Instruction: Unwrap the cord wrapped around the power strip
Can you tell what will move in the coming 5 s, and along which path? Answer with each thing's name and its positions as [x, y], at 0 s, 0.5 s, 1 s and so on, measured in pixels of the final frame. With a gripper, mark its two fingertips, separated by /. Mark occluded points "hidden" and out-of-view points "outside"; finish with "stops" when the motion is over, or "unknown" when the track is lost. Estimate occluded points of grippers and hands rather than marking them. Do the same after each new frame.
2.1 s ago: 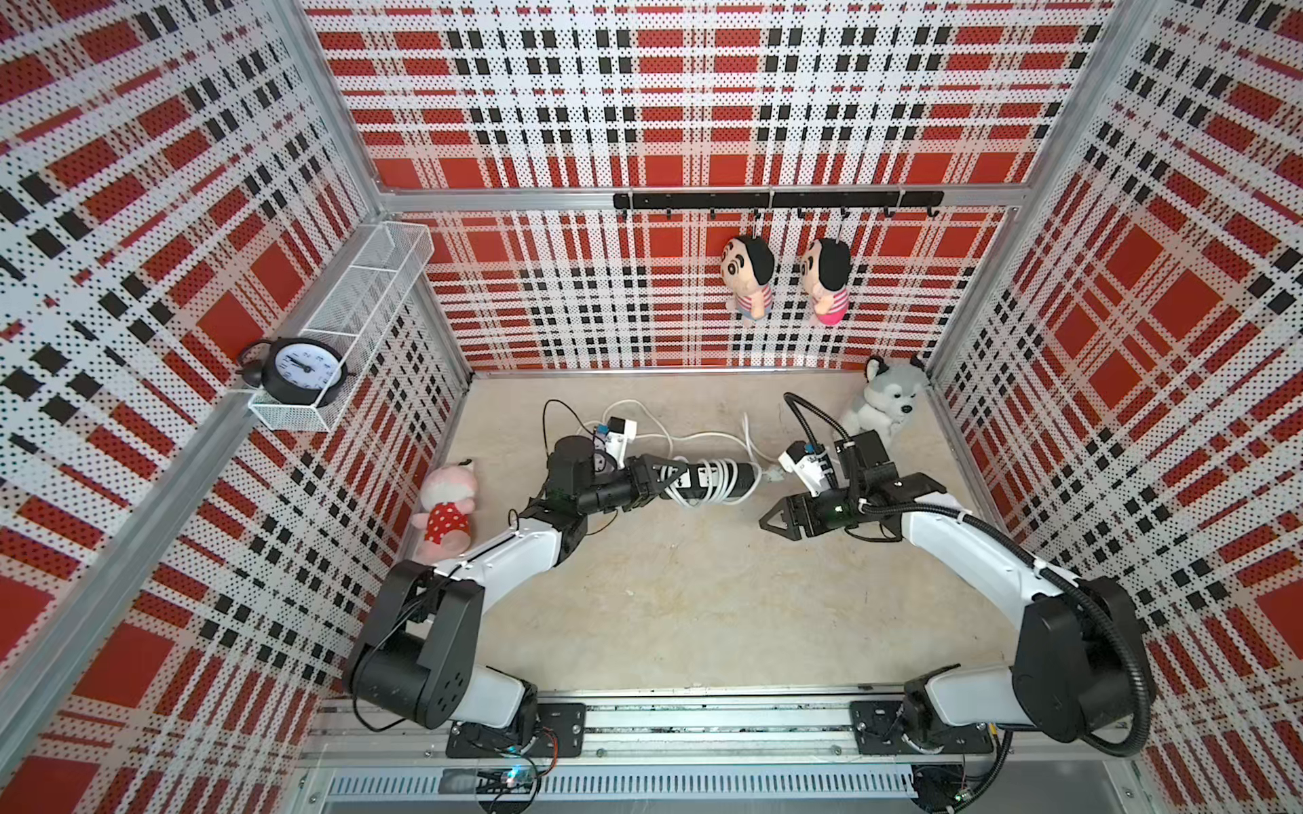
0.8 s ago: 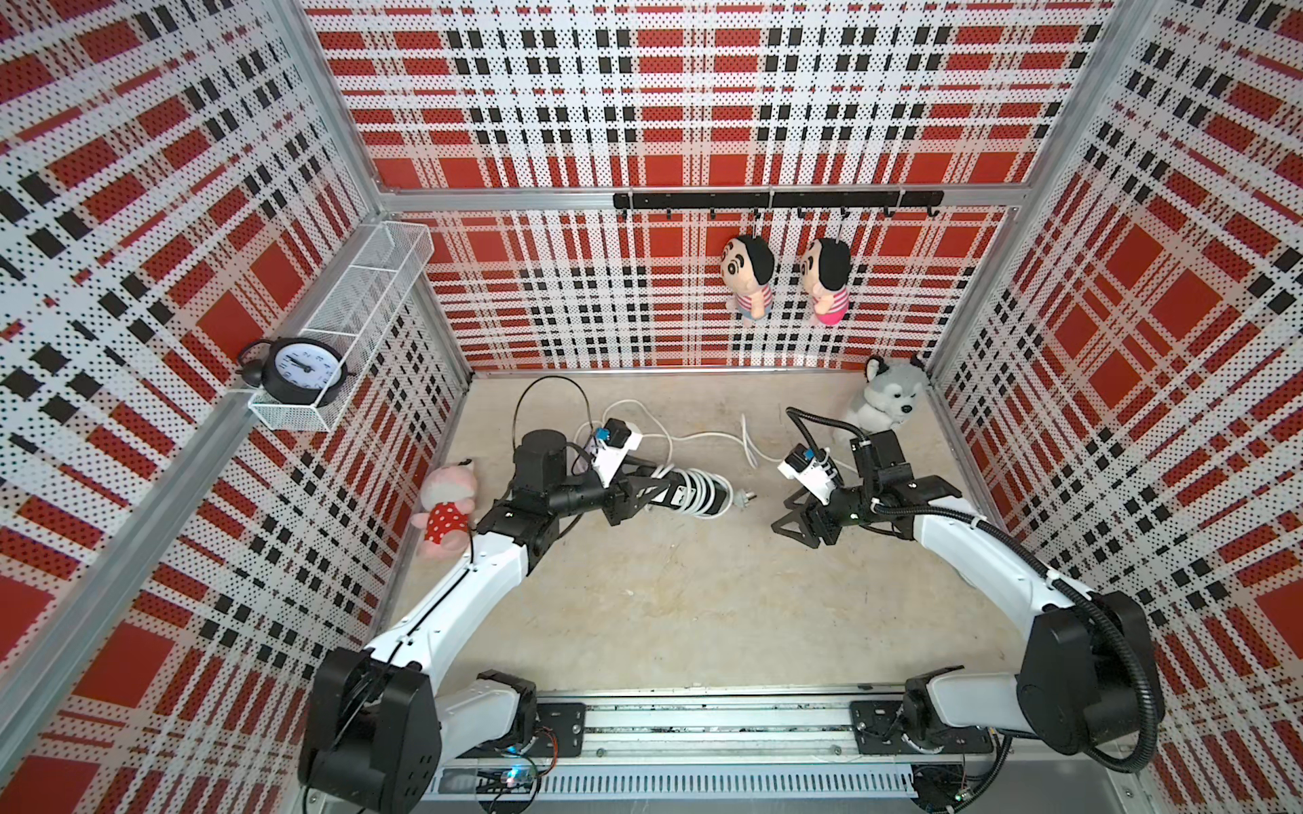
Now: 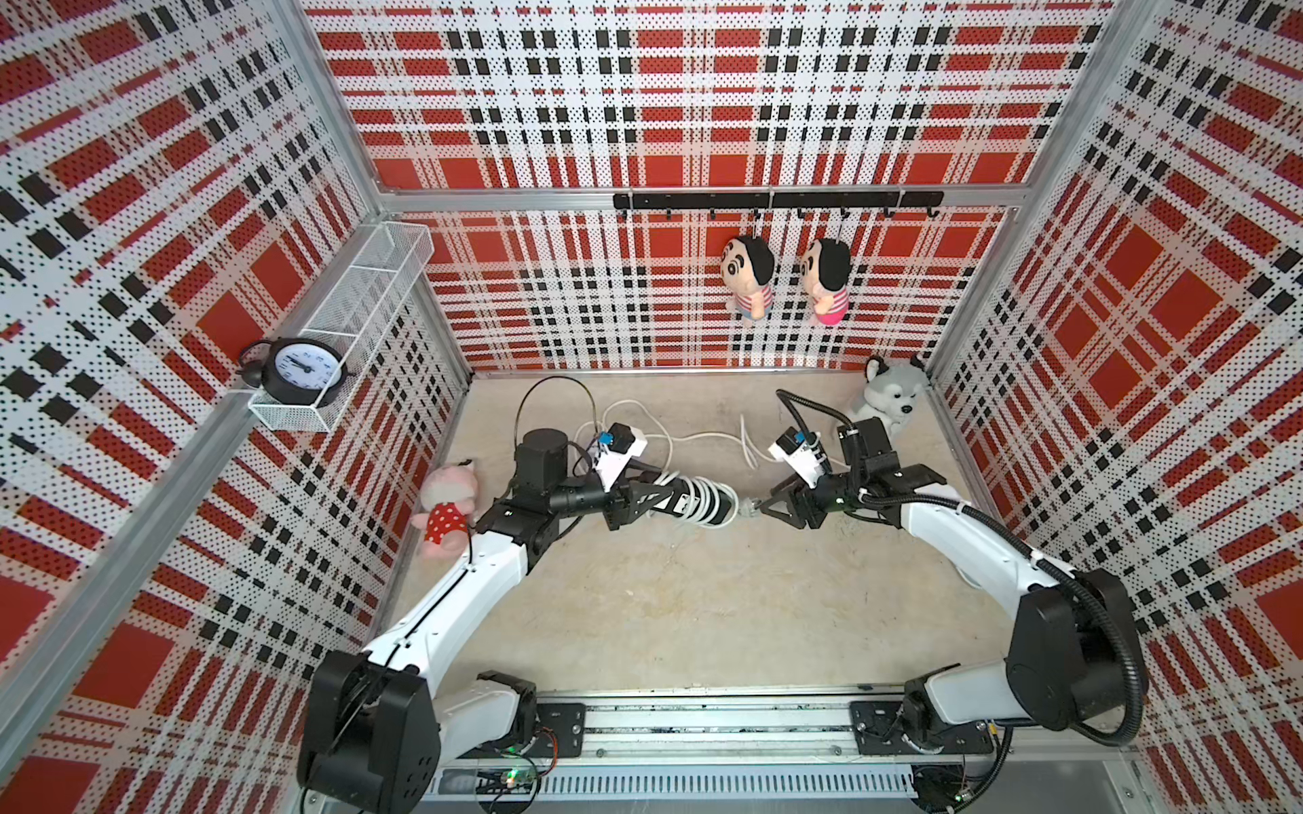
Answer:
black power strip: [688, 499] [700, 488] [700, 485] [697, 487] [689, 491] [682, 485] [674, 472] [670, 460] [682, 466] [692, 462] [700, 451]
white power cord: [704, 503] [713, 490] [711, 488] [708, 489] [704, 493] [699, 487] [693, 476] [690, 464] [700, 468] [706, 464] [711, 453]
robot's left gripper: [663, 475]/[672, 492] [670, 471]/[683, 487] [670, 467]/[683, 483] [666, 466]/[680, 481] [654, 471]/[665, 485] [653, 473]/[663, 487] [639, 453]/[651, 464] [636, 445]/[646, 451] [649, 447]/[658, 454] [660, 447]/[668, 455] [664, 466]/[672, 478]
robot's right gripper: [761, 509]/[771, 495] [751, 494]/[758, 493] [743, 490]/[751, 492] [741, 489]/[742, 489] [754, 487]/[755, 487] [759, 490]/[761, 489] [783, 478]/[793, 476] [769, 500]/[777, 504] [754, 470]/[763, 474] [739, 476]/[746, 481] [773, 457]/[789, 460]

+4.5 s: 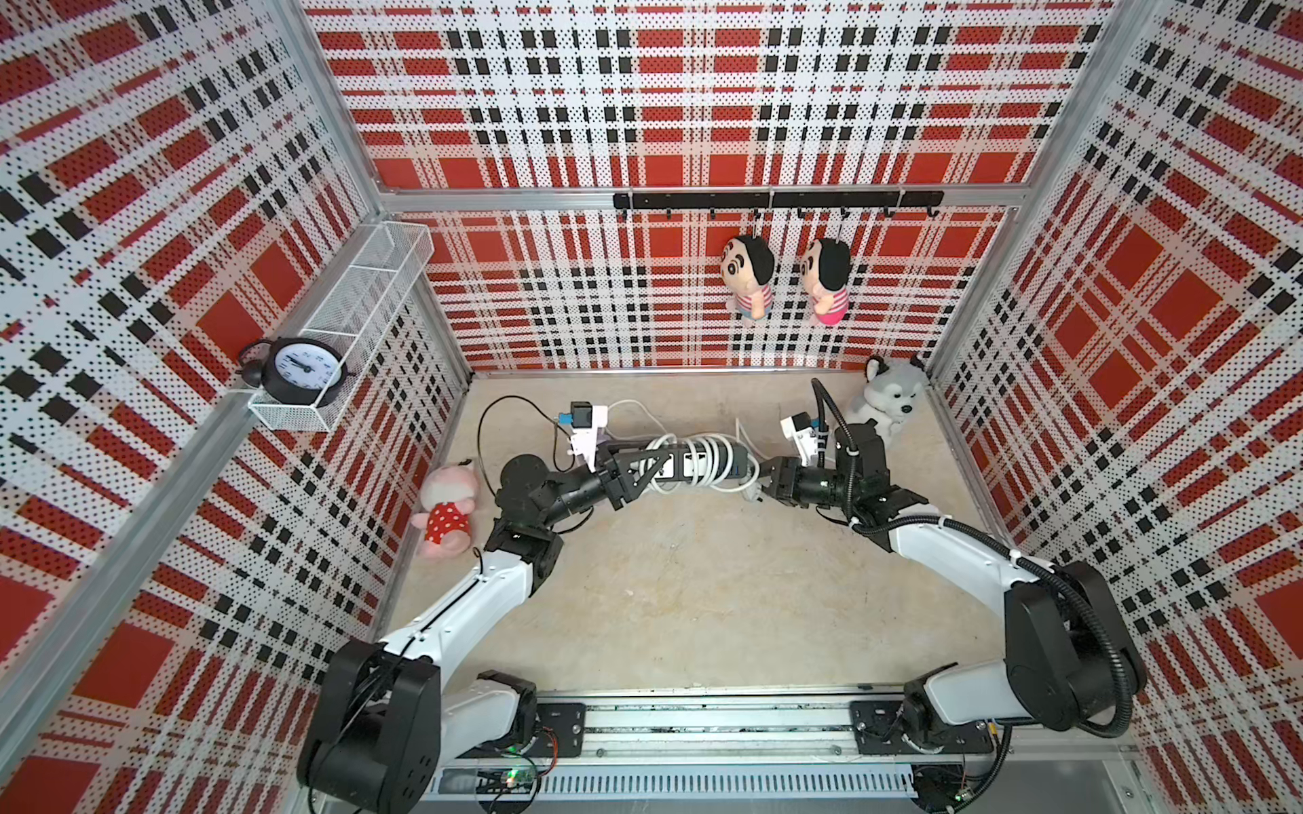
black power strip: [692, 462] [700, 451] [708, 440] [716, 433] [724, 444] [729, 471] [730, 504] [732, 506] [730, 501] [722, 495] [716, 480]
white power cord: [706, 464] [711, 453] [715, 442] [720, 435] [724, 444] [726, 472] [726, 506] [728, 508] [728, 503] [722, 496] [716, 481]
robot's left gripper: [660, 447]/[668, 455] [664, 466]/[672, 478] [663, 437]/[674, 441] [683, 439]/[690, 440] [704, 447]/[716, 451] [667, 417]/[702, 443] [687, 434]/[710, 465] [727, 450]/[738, 488] [741, 459]/[749, 482] [736, 455]/[742, 465] [704, 439]/[715, 438]
robot's right gripper: [739, 476]/[746, 481] [773, 457]/[789, 460] [744, 489]/[754, 493] [712, 460]/[724, 460] [717, 440]/[724, 437] [705, 483]/[713, 465] [718, 527]/[715, 499] [720, 531]/[714, 504] [714, 523]/[709, 497] [714, 513]/[713, 467] [724, 501]/[749, 466]

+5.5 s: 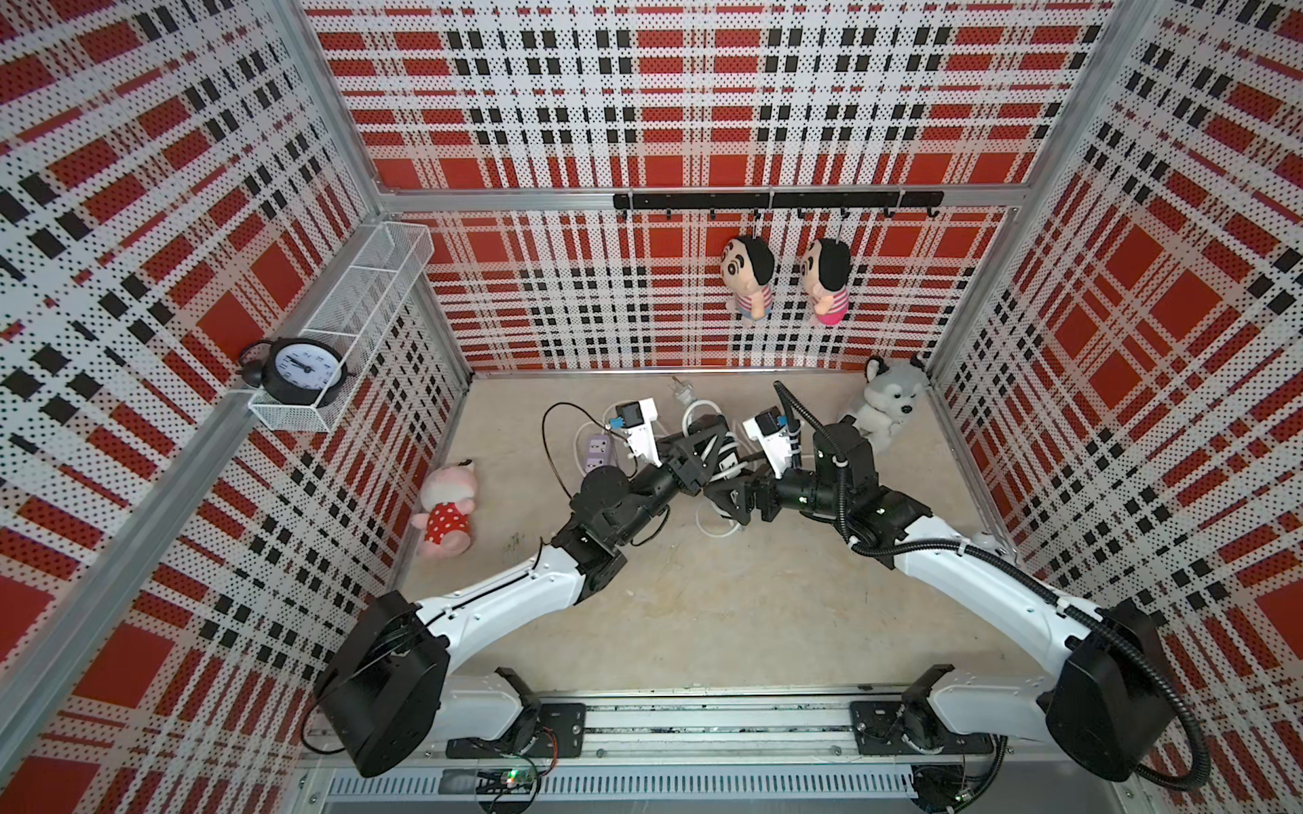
black power strip: [719, 464] [719, 466] [726, 475] [734, 485] [743, 484] [748, 475] [757, 463] stops
white power cord: [715, 470] [715, 474] [720, 485] [726, 496] [732, 500] [739, 495] [745, 481] stops
robot's left gripper: [709, 427]/[721, 427] [702, 429]/[726, 430] [635, 369]/[656, 373] [669, 428]/[700, 446] [685, 437]/[697, 443] [697, 460]/[702, 465] [665, 424]/[689, 434] [694, 451]/[709, 452] [708, 453]/[720, 452] [723, 460]/[732, 460] [731, 462]/[732, 462]
robot's right gripper: [705, 491]/[730, 467] [703, 491]/[716, 477] [723, 506]/[732, 489] [727, 519]/[729, 495] [732, 518]/[733, 494] [737, 505]/[738, 484] [738, 485]/[746, 466] stops

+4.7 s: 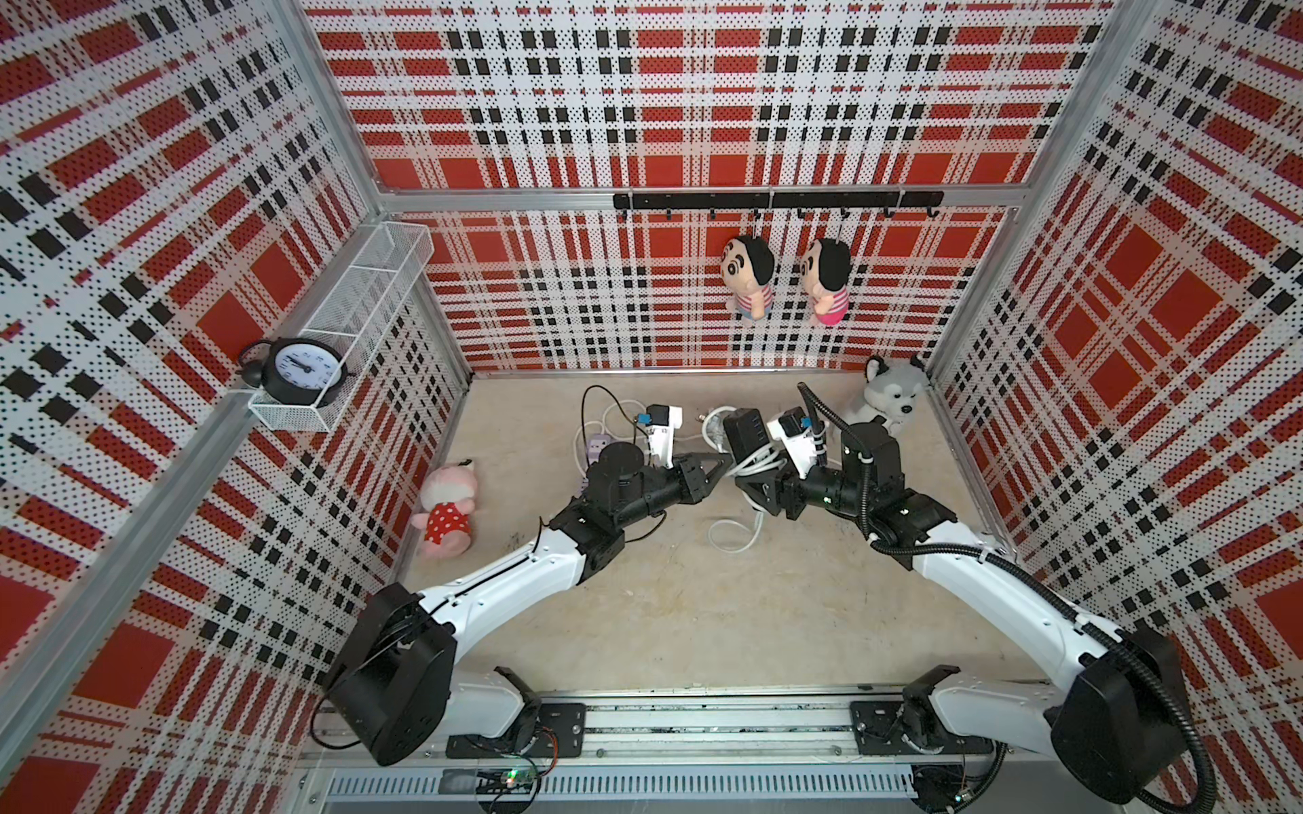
white power cord: [745, 474] [741, 474] [736, 474] [739, 471] [747, 473] [749, 476] [746, 470] [747, 469] [745, 468] [733, 464] [722, 451]
robot's left gripper: [727, 460]/[732, 460] [722, 460]/[723, 460] [704, 460]/[704, 460] [724, 464]/[724, 464] [741, 465]/[741, 465] [738, 475]/[738, 475] [710, 473]/[711, 473] [715, 486]/[716, 487] [699, 473]/[700, 474] [664, 419]/[665, 419] [651, 330]/[652, 330]
robot's right gripper: [736, 482]/[751, 465] [733, 481]/[752, 464] [731, 479]/[750, 464] [728, 478]/[748, 464] [731, 471]/[751, 455] [737, 475]/[757, 462] [747, 464]/[767, 455] [753, 462]/[773, 457] [755, 459]/[774, 453] [746, 479]/[756, 463] [734, 505]/[745, 486]

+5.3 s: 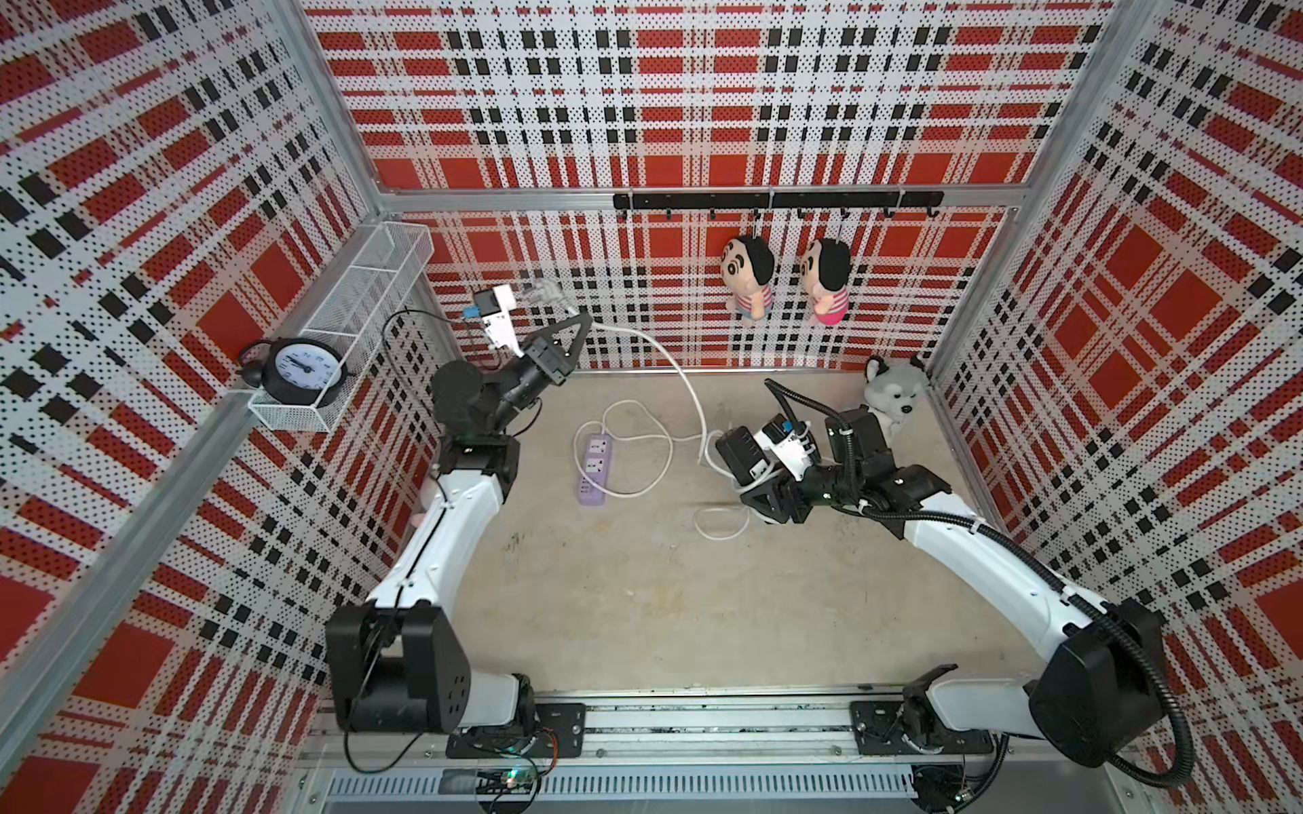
black power strip: [757, 472] [822, 423] [849, 415] [825, 415] [822, 422] [824, 427] [818, 431] [797, 430] [789, 431] [770, 428] [754, 434]
white power cord: [708, 435] [713, 444] [733, 452] [741, 455] [735, 467] [730, 475] [726, 478] [718, 477] [715, 476] [705, 475] [698, 477]
robot's left gripper: [588, 317]/[589, 317] [497, 381]/[499, 380] [540, 413]/[542, 412] [620, 451]/[621, 450] [615, 505]/[617, 505] [574, 557]/[590, 546] [574, 491]/[615, 476] [742, 491]/[767, 499] [771, 481]/[773, 482] [746, 444]/[748, 445] [735, 423]/[737, 423]
robot's right gripper: [743, 498]/[758, 480] [798, 442]/[819, 434] [822, 430]/[842, 425] [798, 438]/[812, 425] [801, 443]/[818, 433] [803, 445]/[822, 435] [799, 449]/[816, 441] [776, 451]/[787, 443] [768, 454]/[777, 446] [754, 462]/[761, 446] [741, 462]/[749, 440]

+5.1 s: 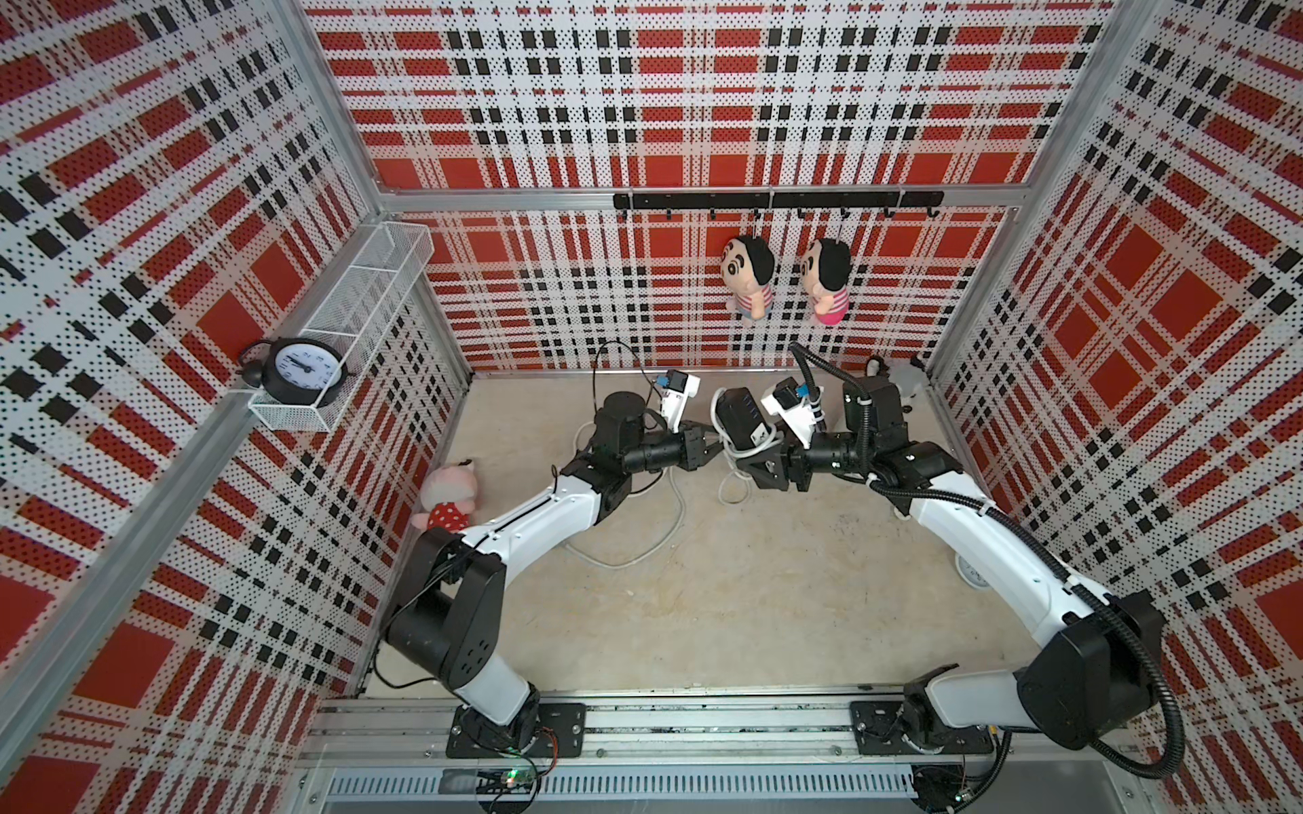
black power strip: [751, 435] [746, 454] [741, 464] [733, 462] [724, 460] [714, 456] [702, 446] [686, 427] stops
white power cord: [696, 478] [689, 488] [686, 495] [684, 496] [682, 497] [679, 498] [676, 497] stops
robot's left gripper: [730, 432]/[732, 432] [671, 426]/[694, 426] [693, 411]/[719, 410] [708, 428]/[731, 426] [705, 430]/[713, 426] [691, 427]/[698, 421] [689, 427]/[696, 421] [661, 401]/[664, 393] [656, 394]/[658, 387] [657, 398]/[658, 390] [651, 404]/[651, 397]
robot's right gripper: [737, 467]/[746, 446] [735, 478]/[748, 464] [728, 491]/[740, 473] [721, 487]/[734, 468] [724, 486]/[742, 461] [736, 497]/[753, 471] [741, 486]/[749, 476] [746, 519]/[759, 503] [715, 515]/[727, 490] [695, 512]/[701, 496] [703, 494]/[704, 492]

